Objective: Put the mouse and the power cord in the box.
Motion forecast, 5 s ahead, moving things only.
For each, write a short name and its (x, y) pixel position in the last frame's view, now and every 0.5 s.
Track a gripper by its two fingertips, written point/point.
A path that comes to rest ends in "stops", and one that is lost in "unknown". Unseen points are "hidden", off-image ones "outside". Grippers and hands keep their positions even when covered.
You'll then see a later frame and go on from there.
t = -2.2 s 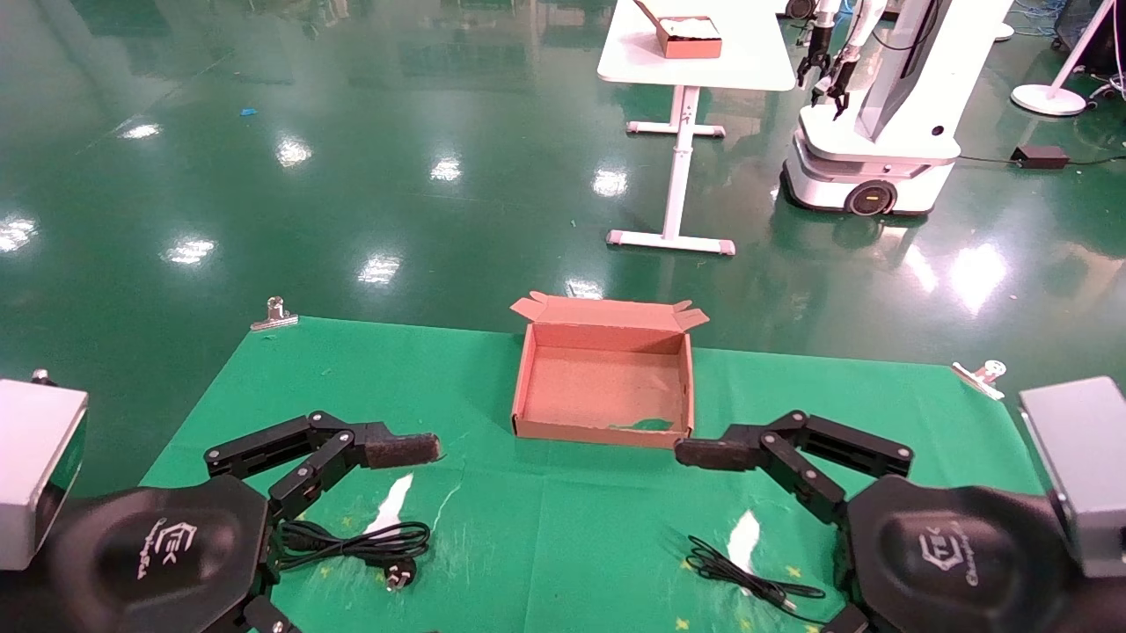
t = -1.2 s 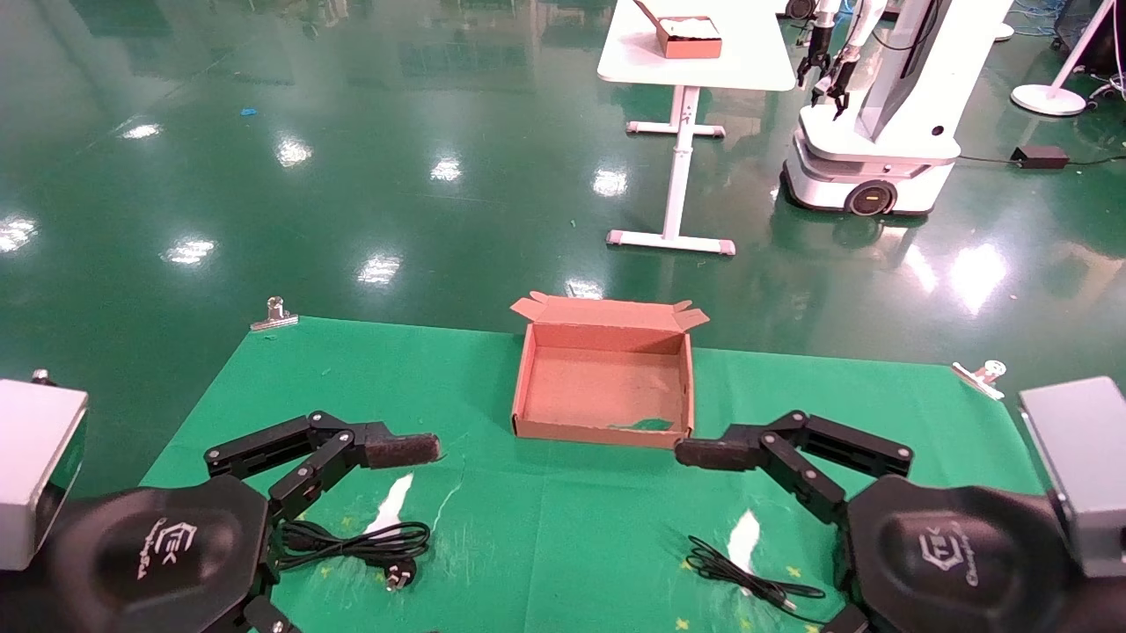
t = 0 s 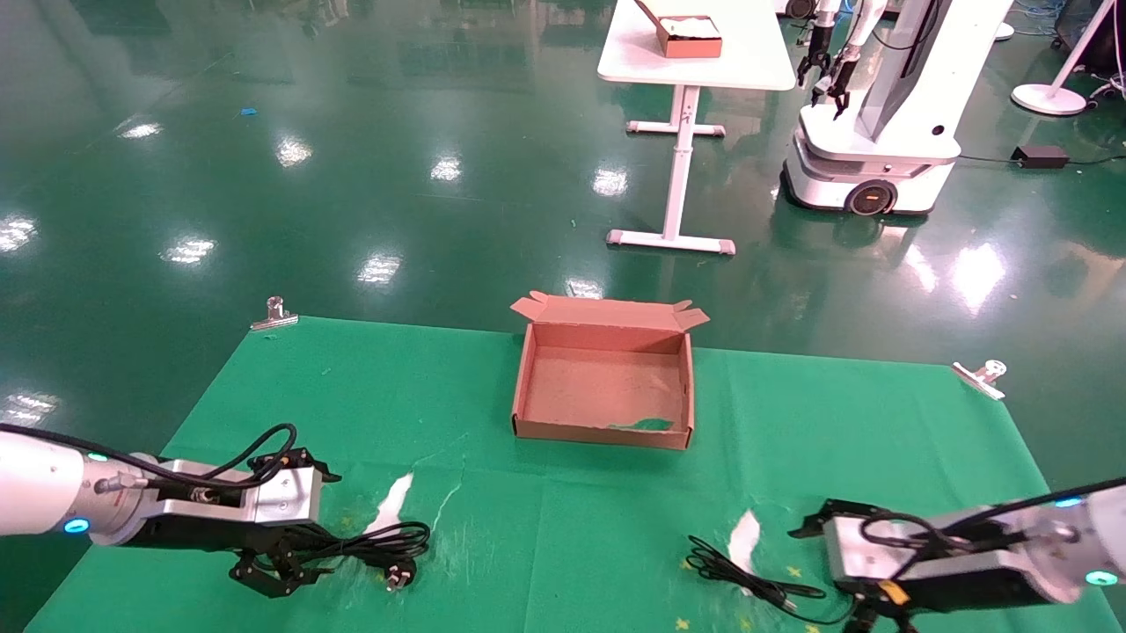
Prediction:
black bundled power cord: (357, 549) (358, 545) (359, 543) (359, 543) (359, 543) (359, 543) (359, 543) (366, 527) (372, 509) (382, 465) (450, 294)
black wired mouse: (860, 566) (860, 566) (860, 566) (860, 566) (860, 566) (860, 566) (860, 566) (860, 566) (858, 562) (820, 515) (686, 392)
robot's left gripper: (332, 555)/(342, 484) (320, 536)/(325, 471) (331, 535)/(337, 469) (328, 539)/(335, 474) (327, 546)/(335, 480) (327, 546)/(335, 482) (330, 540)/(336, 490) (336, 526)/(339, 501) (335, 521)/(336, 509) (347, 477)/(346, 468) (436, 302)/(433, 296)
robot's right gripper: (801, 604)/(793, 525) (779, 587)/(773, 514) (771, 585)/(767, 512) (774, 585)/(772, 513) (774, 595)/(771, 523) (773, 594)/(770, 525) (768, 584)/(766, 535) (764, 569)/(763, 549) (766, 551)/(766, 544) (798, 451)/(799, 444) (713, 291)/(715, 284)

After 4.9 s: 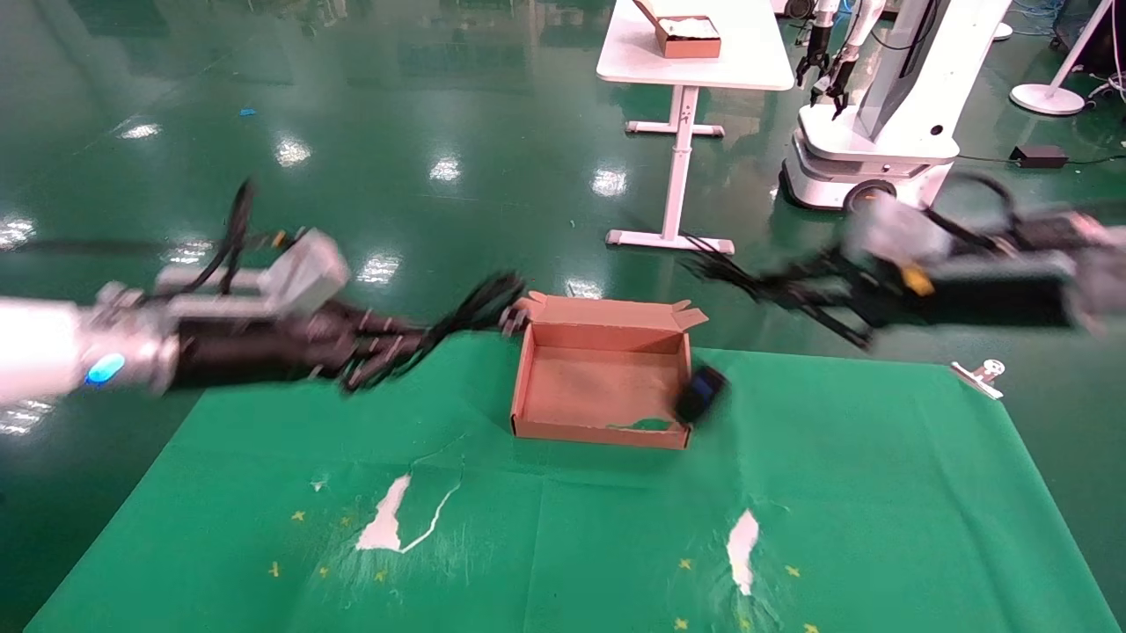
black bundled power cord: (447, 329) (461, 155) (449, 248) (542, 338) (624, 368) (632, 334) (602, 385) (596, 401) stops
black wired mouse: (700, 394) (630, 383) (625, 385) (625, 385) (625, 385) (625, 385) (630, 379) stops
robot's left gripper: (422, 342)/(420, 336) (446, 208)/(442, 203) (439, 264)/(436, 259) (524, 338)/(523, 332) (597, 369)/(595, 363) (597, 337)/(595, 332) (600, 348)/(596, 338) (602, 409)/(586, 378) (585, 450)/(556, 393) (529, 498)/(502, 409) (436, 611)/(431, 463)
robot's right gripper: (744, 314)/(745, 307) (635, 308)/(637, 302) (621, 370)/(624, 364) (682, 308)/(689, 296) (703, 259)/(721, 219) (699, 275)/(727, 213) (700, 277)/(731, 208) (696, 281)/(734, 212) (694, 310)/(733, 237) (690, 391)/(722, 300) (686, 569)/(699, 429)

